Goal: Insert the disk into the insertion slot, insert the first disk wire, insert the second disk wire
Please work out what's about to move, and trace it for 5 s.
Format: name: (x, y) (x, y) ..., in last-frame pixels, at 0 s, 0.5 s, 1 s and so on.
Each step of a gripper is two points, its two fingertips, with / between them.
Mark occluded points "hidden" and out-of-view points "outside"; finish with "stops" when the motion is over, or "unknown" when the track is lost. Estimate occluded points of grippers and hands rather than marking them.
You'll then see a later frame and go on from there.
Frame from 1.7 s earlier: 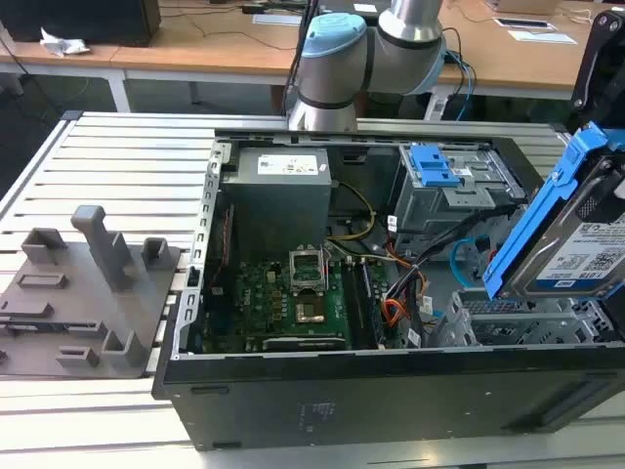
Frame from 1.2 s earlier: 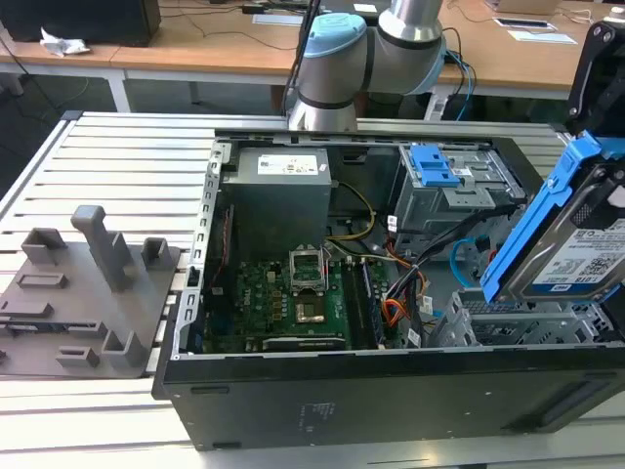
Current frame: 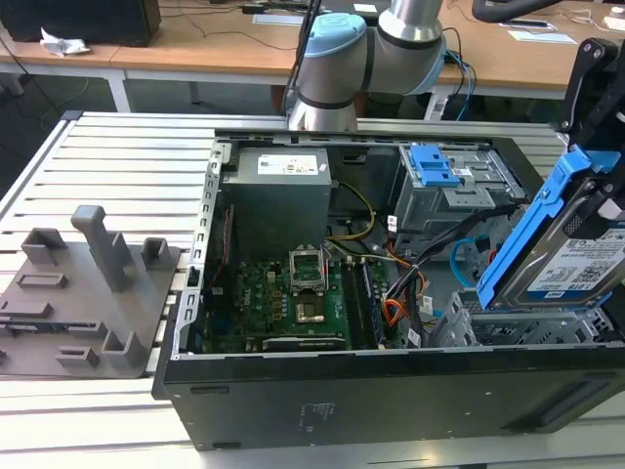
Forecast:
hard disk in blue caddy: (584, 235) (581, 240) (578, 243) (575, 247) (572, 248) (570, 244) (566, 238) (562, 232) (558, 226) (555, 225) (554, 232)
gripper: (560, 202)/(580, 228) (556, 207)/(576, 234) (554, 210)/(573, 237) (552, 214)/(570, 240) (549, 217)/(567, 244) (545, 212)/(563, 238) (532, 194)/(548, 217) (533, 186)/(549, 209) (531, 191)/(546, 213) (533, 197)/(548, 220) (537, 205)/(553, 229)

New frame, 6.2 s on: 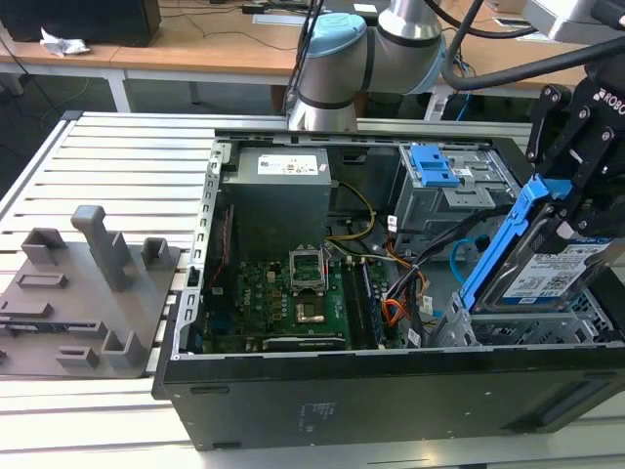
hard disk in blue caddy: (552, 248) (548, 254) (544, 260) (540, 266) (536, 272) (534, 276) (520, 299) (497, 335) stops
gripper: (531, 219)/(546, 243) (524, 229)/(539, 253) (522, 233)/(536, 257) (518, 239)/(532, 262) (515, 243)/(529, 266) (512, 249)/(525, 272) (511, 248)/(525, 273) (510, 246)/(527, 275) (513, 252)/(522, 270) (517, 261)/(517, 261) (517, 261)/(517, 261)

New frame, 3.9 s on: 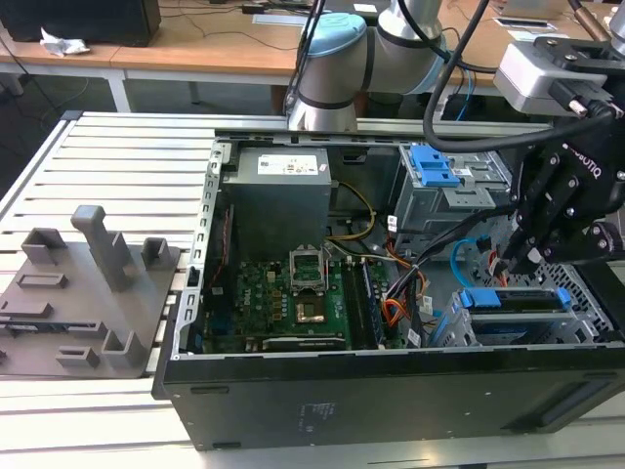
gripper: (513, 252)/(522, 270) (517, 260)/(518, 261) (517, 261)/(517, 261) (521, 260)/(521, 260) (519, 264)/(520, 265) (517, 269)/(517, 269) (513, 275)/(513, 275) (510, 281)/(510, 281) stops

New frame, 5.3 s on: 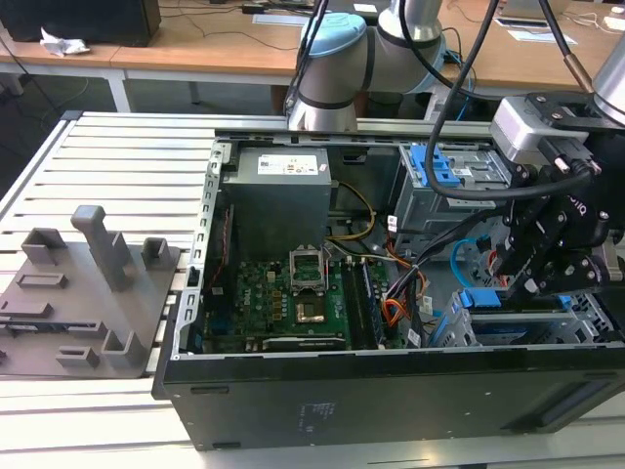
gripper: (511, 277)/(516, 286) (509, 270)/(520, 292) (524, 265)/(536, 286) (528, 263)/(541, 285) (525, 257)/(537, 277) (517, 244)/(529, 263) (512, 234)/(522, 252) (508, 227)/(518, 245) (506, 230)/(517, 247) (502, 234)/(512, 252) (505, 241)/(508, 245)

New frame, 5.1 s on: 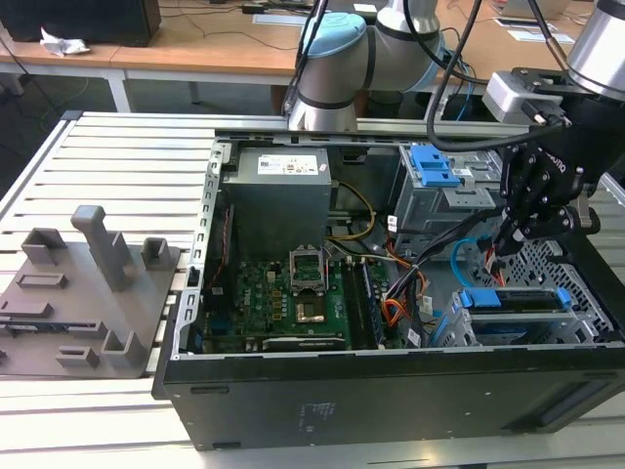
red and orange power cable: (495, 263) (495, 263) (498, 266) (502, 269) (505, 272) (508, 276) (510, 278) stops
gripper: (505, 241)/(508, 245) (505, 241)/(508, 246) (509, 242)/(511, 246) (516, 255)/(519, 260) (520, 262)/(523, 267) (525, 270)/(528, 275) (527, 275)/(531, 280) (529, 278)/(532, 283) (532, 278)/(535, 284) stops

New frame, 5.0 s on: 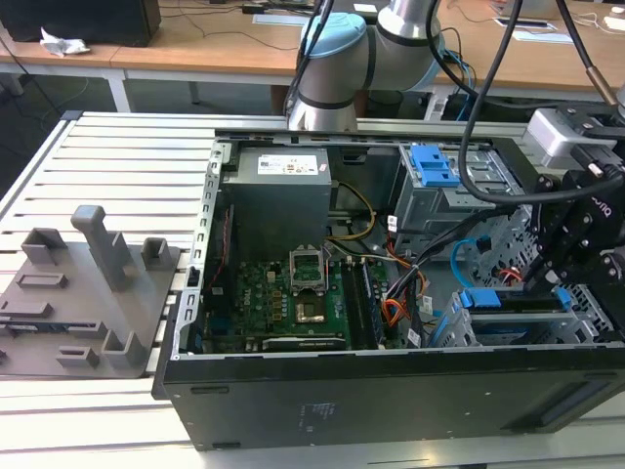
gripper: (535, 277)/(539, 283) (535, 280)/(538, 285) (536, 281)/(539, 287) (538, 283)/(541, 288) (536, 284)/(540, 289) (541, 273)/(548, 285) (549, 262)/(557, 273) (553, 266)/(553, 267) (553, 266)/(553, 267) (540, 267)/(541, 267) (529, 267)/(530, 268)

